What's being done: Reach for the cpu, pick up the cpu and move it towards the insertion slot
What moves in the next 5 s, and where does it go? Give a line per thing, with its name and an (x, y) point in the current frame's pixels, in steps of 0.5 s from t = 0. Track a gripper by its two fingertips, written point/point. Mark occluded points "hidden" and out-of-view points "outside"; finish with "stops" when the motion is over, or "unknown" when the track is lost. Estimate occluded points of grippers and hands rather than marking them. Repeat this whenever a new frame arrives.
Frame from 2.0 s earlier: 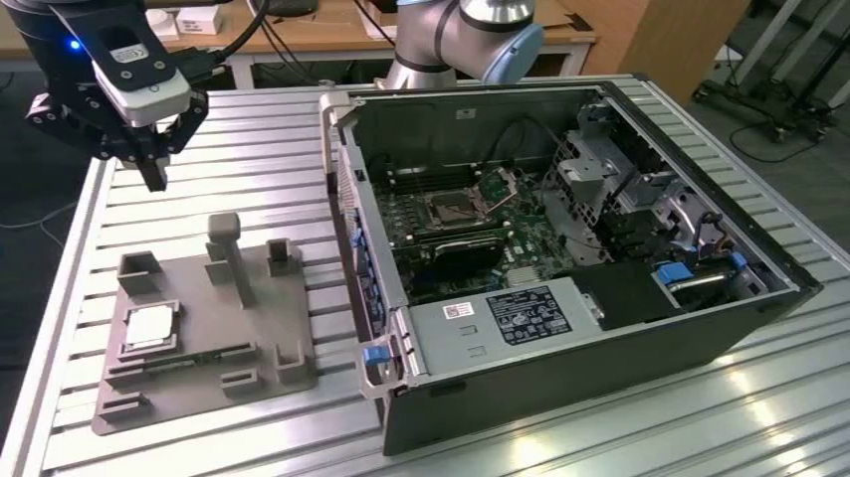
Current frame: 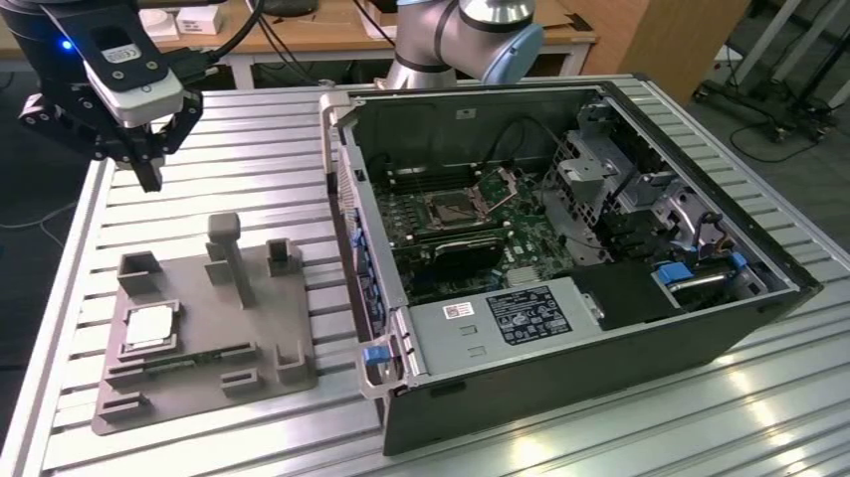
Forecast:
gripper: (156, 181)/(156, 181) (156, 181)/(155, 181) (154, 182)/(154, 182) (151, 185)/(151, 185) (151, 185)/(150, 185) (151, 185)/(150, 185) (150, 185)/(150, 185) (145, 186)/(145, 186) (136, 187)/(135, 187) stops

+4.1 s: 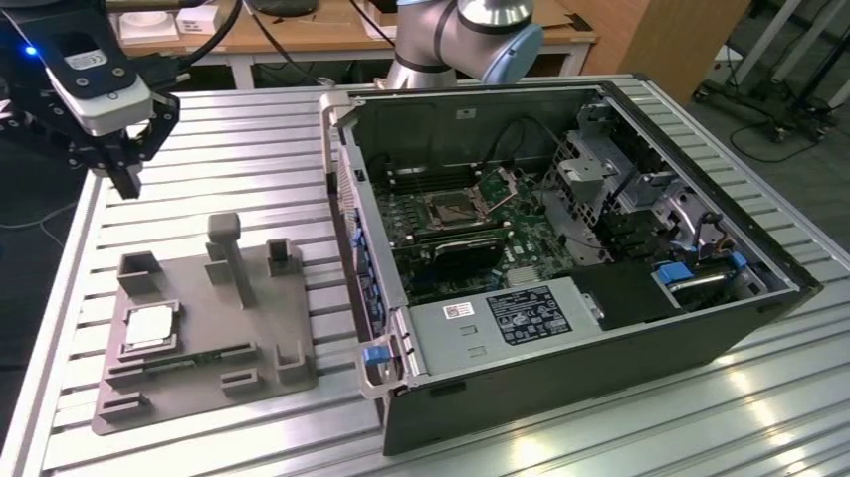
gripper: (135, 188)/(134, 188) (133, 189)/(132, 189) (133, 189)/(132, 189) (146, 188)/(119, 190) (153, 191)/(104, 196) (154, 194)/(87, 201) (145, 201)/(77, 208) (146, 214)/(79, 222) stops

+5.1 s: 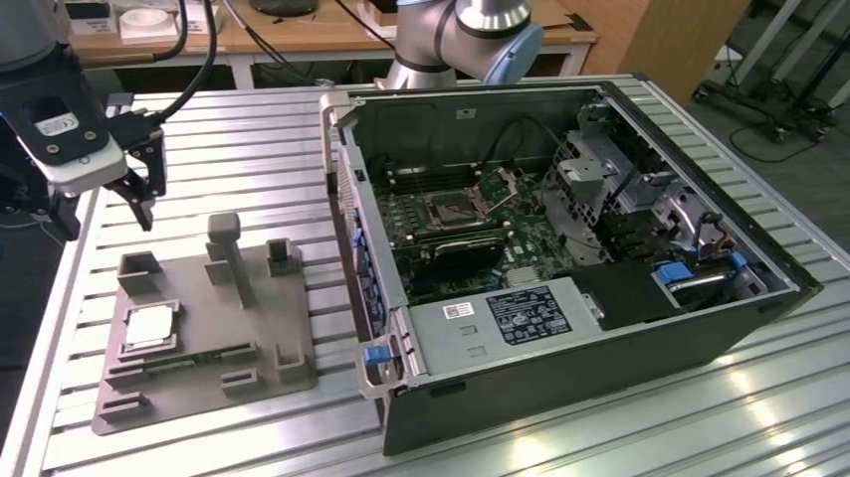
gripper: (147, 220)/(80, 228) (147, 220)/(80, 229) (147, 221)/(80, 229) (149, 226)/(82, 234) (149, 237)/(83, 246) (150, 245)/(85, 254) (152, 250)/(88, 259) (156, 250)/(84, 260) (160, 251)/(81, 262) (162, 255)/(84, 267) (165, 261)/(88, 272)

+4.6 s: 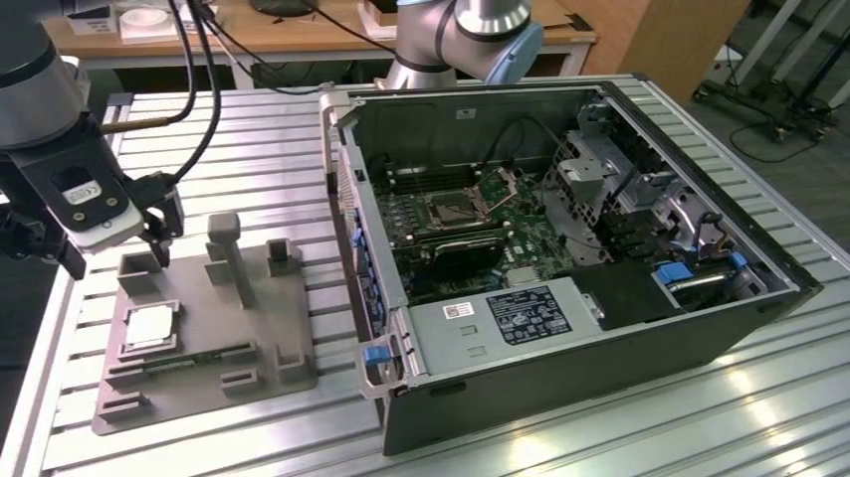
gripper: (163, 256)/(85, 268) (165, 262)/(89, 273) (167, 266)/(91, 277) (167, 266)/(92, 278) (167, 266)/(92, 278) (168, 267)/(92, 278) (169, 270)/(95, 282) (171, 275)/(98, 287) (171, 281)/(99, 292) (172, 287)/(100, 299) (172, 293)/(101, 305)

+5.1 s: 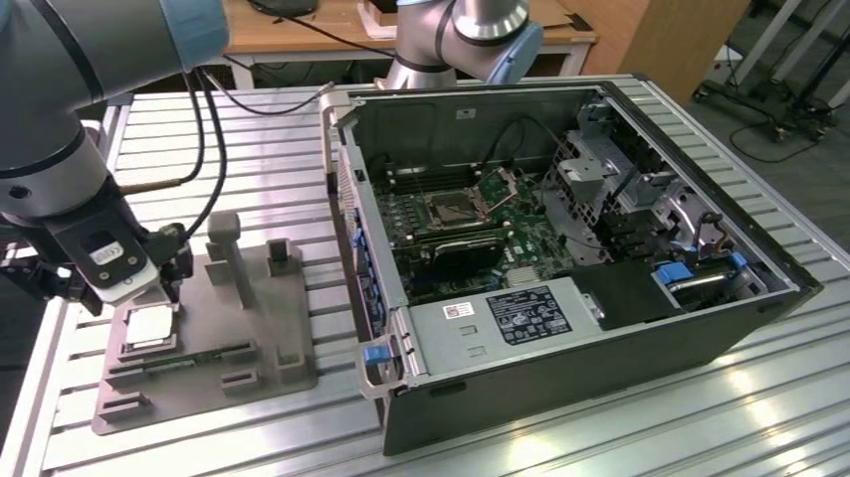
gripper: (172, 294)/(101, 306) (174, 303)/(104, 315) (176, 311)/(106, 323) (176, 313)/(108, 325) (177, 313)/(108, 326) (177, 314)/(108, 326) stops

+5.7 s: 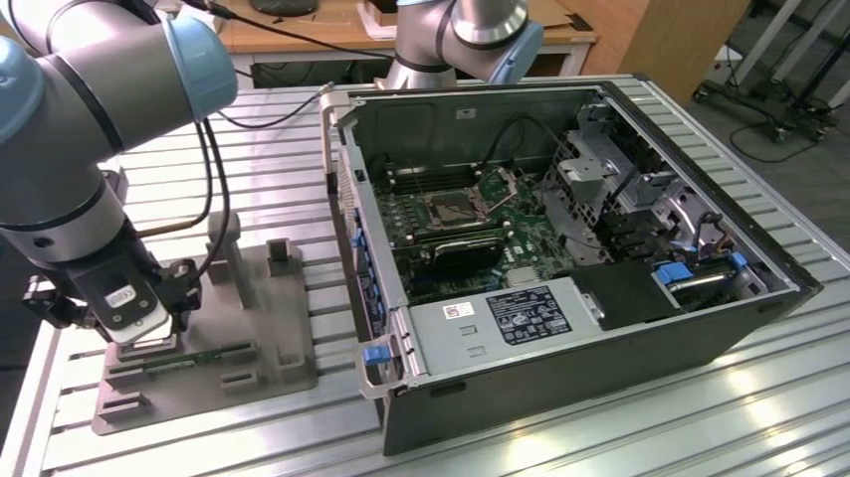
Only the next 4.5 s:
gripper: (180, 322)/(113, 331) (181, 322)/(114, 331) (182, 322)/(116, 331) (182, 322)/(116, 331) (182, 322)/(116, 331) (179, 323)/(120, 331) (179, 323)/(120, 331) (178, 323)/(122, 331) (174, 325)/(130, 332) (175, 325)/(130, 332)

